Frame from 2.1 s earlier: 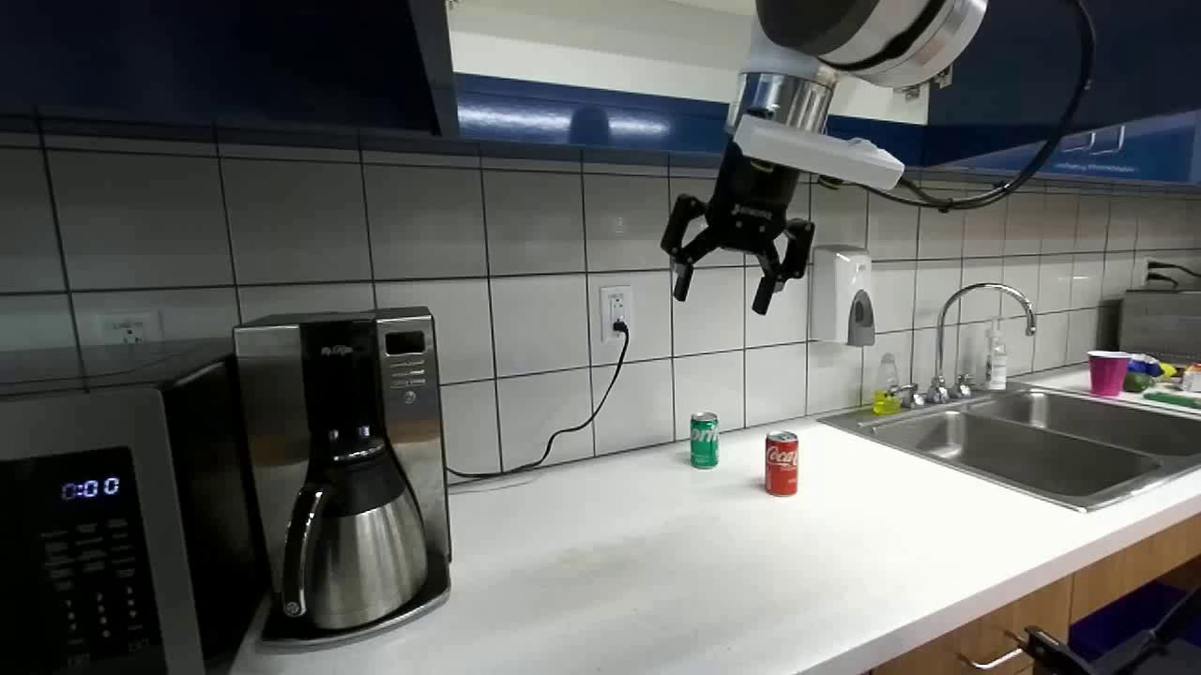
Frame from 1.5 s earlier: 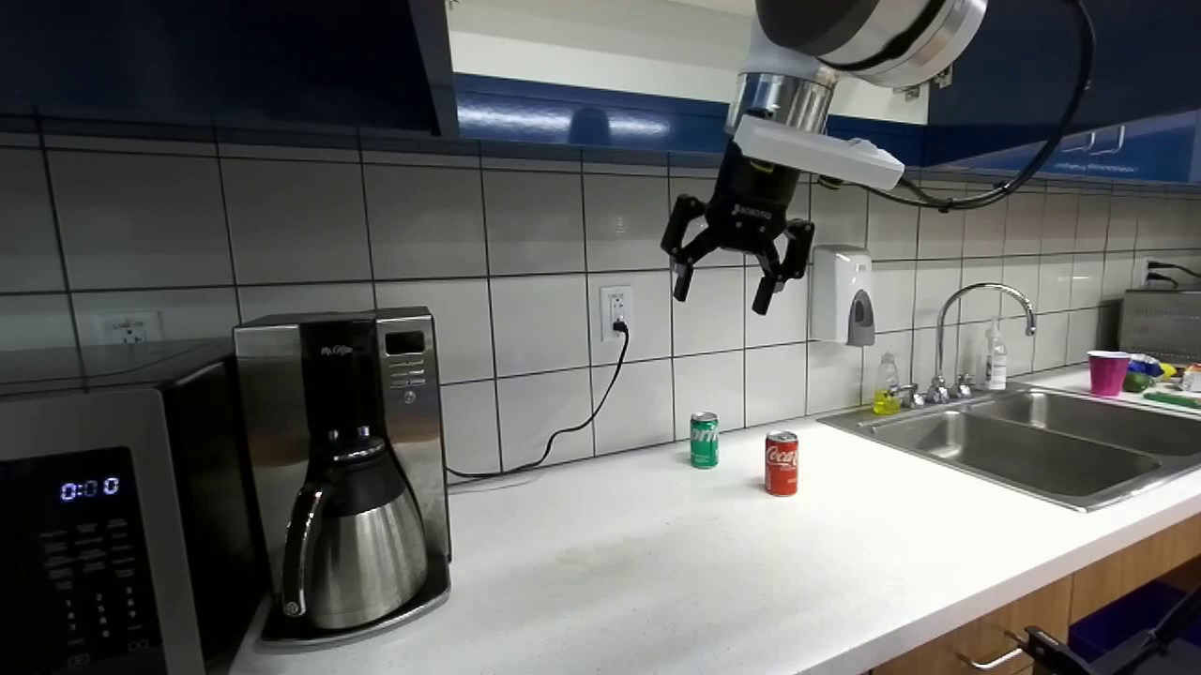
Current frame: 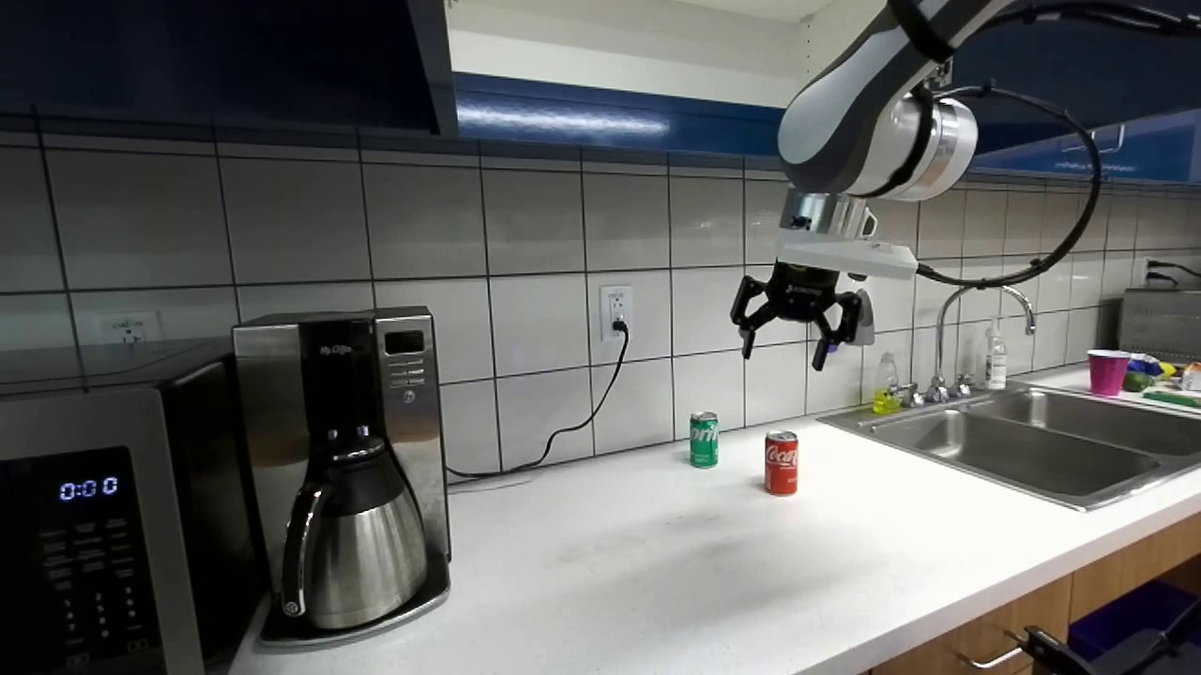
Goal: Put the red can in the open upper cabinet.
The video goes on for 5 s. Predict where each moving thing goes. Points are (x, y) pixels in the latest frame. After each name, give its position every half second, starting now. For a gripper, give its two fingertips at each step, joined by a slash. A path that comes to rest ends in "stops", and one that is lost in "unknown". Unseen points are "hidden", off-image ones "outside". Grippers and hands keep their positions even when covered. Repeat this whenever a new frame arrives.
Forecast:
red Coca-Cola can: (781, 463) (781, 463) (781, 463) (781, 463) (781, 463) (781, 463) (780, 463) (779, 463) (775, 461) (764, 435) (753, 394)
gripper: (814, 367)/(749, 359) (843, 399)/(781, 390) (864, 443)/(804, 439) (864, 462)/(809, 465) (846, 463)/(795, 466) (822, 459)/(774, 463) (806, 457)/(760, 461) (796, 461)/(762, 464) (792, 461)/(761, 462) (777, 435)/(745, 437) (770, 394)/(736, 396)

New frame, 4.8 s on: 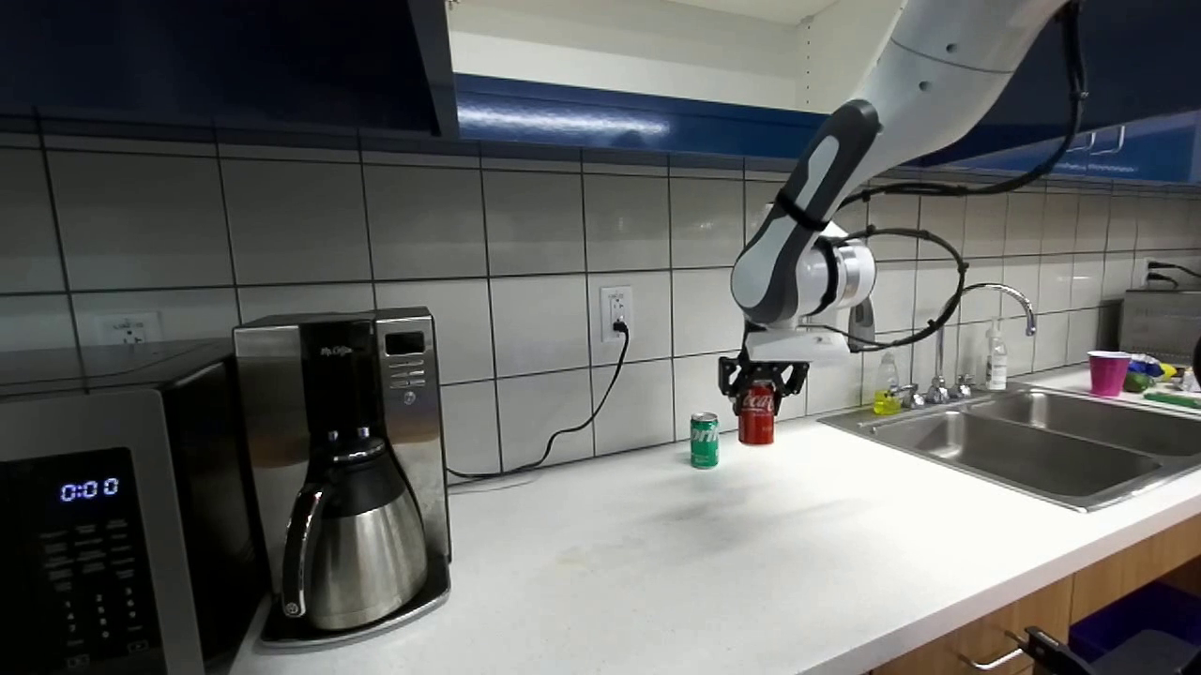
red Coca-Cola can: (756, 412) (749, 365) (747, 306) (740, 223) (733, 140) (725, 67) (710, 41) (694, 37) (681, 45) (672, 54) (668, 61)
gripper: (771, 412)/(738, 414) (764, 369)/(729, 371) (764, 309)/(725, 311) (758, 229)/(717, 228) (746, 143)/(702, 140) (745, 73)/(700, 67) (730, 45)/(686, 38) (714, 39)/(671, 32) (705, 40)/(664, 35) (691, 51)/(652, 46) (687, 62)/(649, 59)

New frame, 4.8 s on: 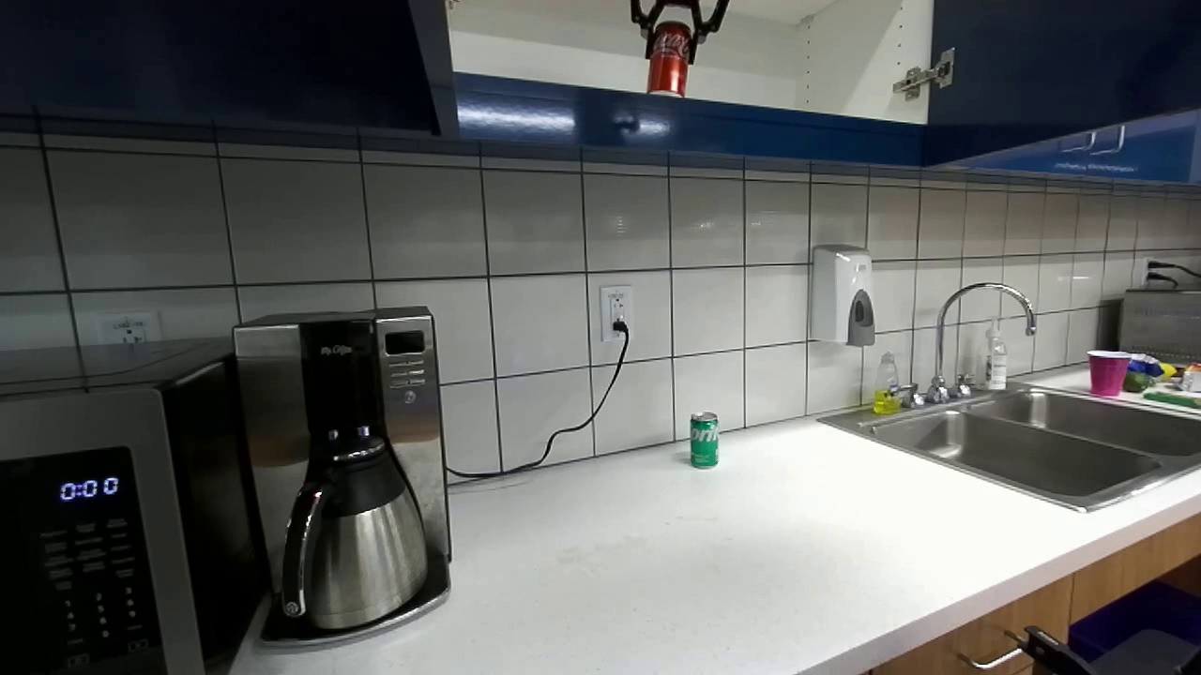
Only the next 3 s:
gripper: (689, 60)/(651, 57) (693, 58)/(642, 54) (693, 50)/(636, 44) (686, 39)/(629, 31) (694, 29)/(633, 19) (708, 45)/(641, 34) (719, 123)/(648, 110)

